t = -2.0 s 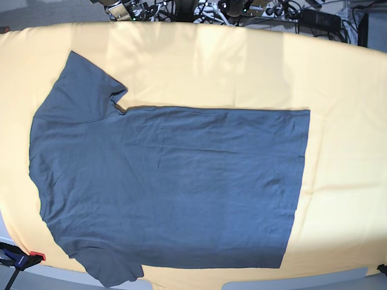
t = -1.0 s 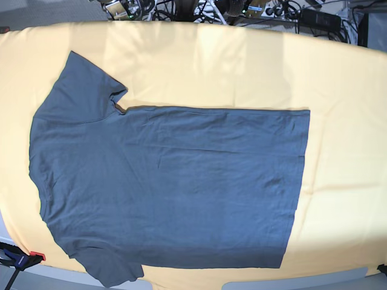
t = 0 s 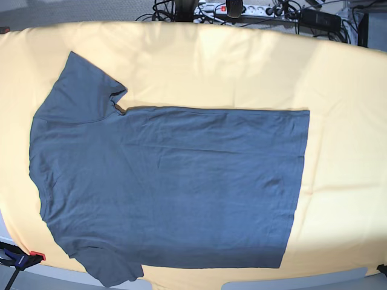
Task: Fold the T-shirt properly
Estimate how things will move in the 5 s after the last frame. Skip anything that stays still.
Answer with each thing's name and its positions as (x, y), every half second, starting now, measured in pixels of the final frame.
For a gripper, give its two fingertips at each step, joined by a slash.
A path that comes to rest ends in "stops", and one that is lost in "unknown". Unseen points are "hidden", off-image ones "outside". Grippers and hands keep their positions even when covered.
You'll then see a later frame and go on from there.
blue T-shirt: (162, 178) (162, 178) (162, 178) (162, 178) (162, 178) (162, 179) (161, 179) (161, 180) (161, 181) (161, 175) (161, 164)
robot's left gripper: outside (300, 12)/(299, 12) (308, 70)/(308, 70) (320, 110)/(311, 91) (314, 119)/(311, 100) (292, 134)/(289, 118) (292, 132)/(292, 130) (292, 132)/(292, 130) (292, 132)/(292, 130) (299, 133)/(299, 132) (301, 120)/(301, 118)
robot's right gripper: outside (72, 11)/(71, 12) (58, 78)/(57, 79) (69, 88)/(68, 88) (71, 84)/(71, 85) (71, 84)/(71, 85) (85, 85)/(67, 100) (73, 90)/(58, 103) (71, 97)/(69, 98) (63, 98)/(62, 100) (55, 84)/(54, 86)

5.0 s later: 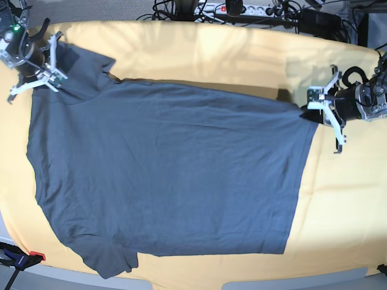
blue T-shirt: (161, 164) (158, 139) (156, 120) (155, 126) (155, 141) (155, 150) (155, 154) stops
robot's left gripper: (301, 120)/(301, 118) (308, 85)/(308, 83) (299, 49)/(300, 47) (304, 62)/(304, 60) (289, 104)/(289, 102) (288, 138)/(288, 136) (283, 153)/(283, 151) (284, 172)/(284, 170) (296, 176)/(291, 143) (293, 106)/(295, 75) (295, 116)/(296, 88)
robot's right gripper: (55, 84)/(54, 86) (45, 50)/(44, 52) (34, 29)/(33, 31) (43, 74)/(42, 76) (52, 117)/(51, 119) (43, 139)/(41, 140) (42, 144)/(41, 145) (41, 146)/(40, 147) (53, 146)/(35, 162) (68, 112)/(51, 130) (68, 112)/(51, 129)

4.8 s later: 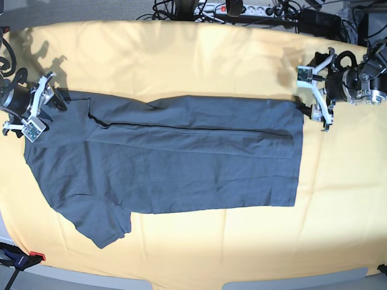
blue T-shirt: (154, 156) (154, 156) (154, 156) (152, 157) (151, 158) (151, 157) (151, 157) (152, 154) (153, 141) (154, 118) (154, 101)
robot's left gripper: (296, 110)/(299, 81) (292, 122)/(293, 94) (296, 131)/(295, 115) (295, 122)/(294, 121) (297, 137)/(297, 136) (297, 137)/(296, 135) (296, 133)/(296, 131) (307, 132)/(307, 130) (317, 112)/(317, 110) (323, 76)/(323, 74) (317, 69)/(320, 59)
robot's right gripper: (67, 112)/(51, 129) (67, 112)/(51, 129) (67, 111)/(51, 128) (58, 96)/(43, 113) (42, 82)/(29, 102) (35, 90)/(21, 108) (32, 103)/(31, 104) (28, 98)/(27, 100) (30, 79)/(29, 81) (23, 53)/(22, 55) (18, 32)/(12, 44)

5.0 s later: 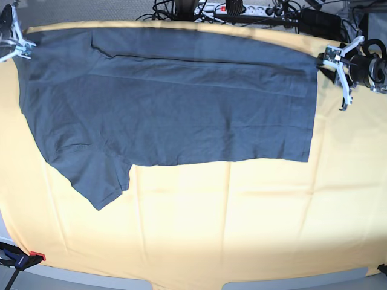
blue T-shirt: (154, 101) (156, 99) (157, 99) (157, 99) (157, 99) (158, 101) (158, 101) (158, 102) (159, 107) (167, 131) (164, 138)
robot's left gripper: (317, 69)/(320, 59) (323, 108)/(319, 82) (324, 160)/(310, 150) (281, 145)/(271, 140) (278, 136)/(278, 136) (283, 151)/(283, 151) (283, 150)/(283, 149) (283, 150)/(283, 149) (283, 151)/(282, 151) (291, 187)/(291, 187) (279, 197)/(279, 197)
robot's right gripper: (18, 32)/(12, 44) (14, 72)/(3, 88) (11, 80)/outside (13, 83)/(2, 98) (23, 107)/(10, 121) (51, 146)/(32, 155) (54, 190)/(40, 187) (87, 182)/(75, 180) (71, 184)/(71, 184) (67, 215)/(66, 215) (71, 221)/(70, 222)

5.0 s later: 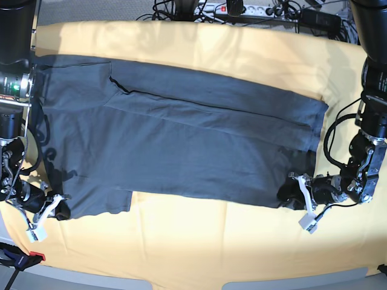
blue T-shirt: (164, 138) (163, 136) (165, 132) (163, 121) (163, 117) (152, 109) (152, 107) stops
robot's left gripper: (279, 197)/(279, 197) (280, 193)/(279, 193) (290, 196)/(290, 196) (287, 165)/(287, 165) (283, 162)/(283, 162) (293, 133)/(293, 133) (304, 130)/(304, 129) (308, 111)/(299, 101) (342, 160)/(330, 152) (361, 138)/(349, 135) (321, 125)/(309, 124)
robot's right gripper: (71, 221)/(70, 222) (63, 212)/(62, 212) (61, 185)/(60, 186) (53, 175)/(52, 176) (48, 168)/(47, 168) (37, 159)/(36, 160) (42, 134)/(41, 135) (45, 121)/(36, 128) (36, 148)/(29, 153) (67, 127)/(66, 127) (66, 119)/(65, 120)

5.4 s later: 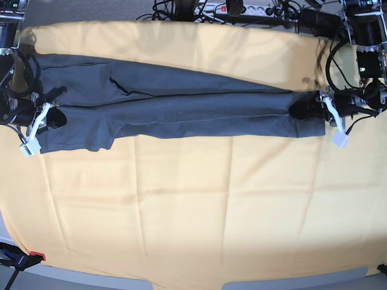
blue T-shirt: (152, 106) (150, 106) (146, 107) (132, 105) (122, 104) (119, 103) stops
robot's left gripper: (292, 112)/(291, 112) (290, 140)/(289, 139) (254, 135)/(253, 134) (198, 135)/(197, 134) (160, 136)/(154, 121) (178, 123)/(178, 123) (193, 126)/(192, 126) (200, 125)/(200, 125) (199, 125)/(199, 125) (199, 125)/(199, 125) (200, 131)/(199, 131)
robot's right gripper: (67, 125)/(66, 125) (72, 124)/(71, 124) (77, 126)/(76, 127) (77, 126)/(76, 127) (81, 125)/(74, 128) (53, 162)/(45, 165) (46, 113)/(33, 115) (48, 106)/(32, 105) (31, 110)/(17, 104) (57, 111)/(51, 107) (53, 117)/(52, 116)

